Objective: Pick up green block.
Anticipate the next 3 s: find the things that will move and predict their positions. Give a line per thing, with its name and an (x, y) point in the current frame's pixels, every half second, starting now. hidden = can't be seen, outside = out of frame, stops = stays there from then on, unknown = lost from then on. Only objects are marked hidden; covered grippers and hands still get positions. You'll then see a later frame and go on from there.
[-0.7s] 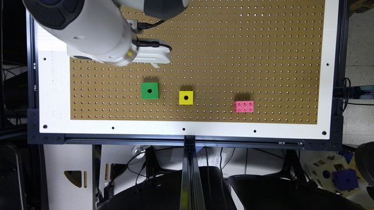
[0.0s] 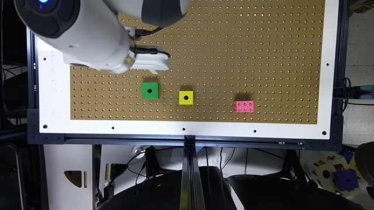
gripper: (137, 68) (140, 77) (144, 81) (146, 88) (148, 91) stops

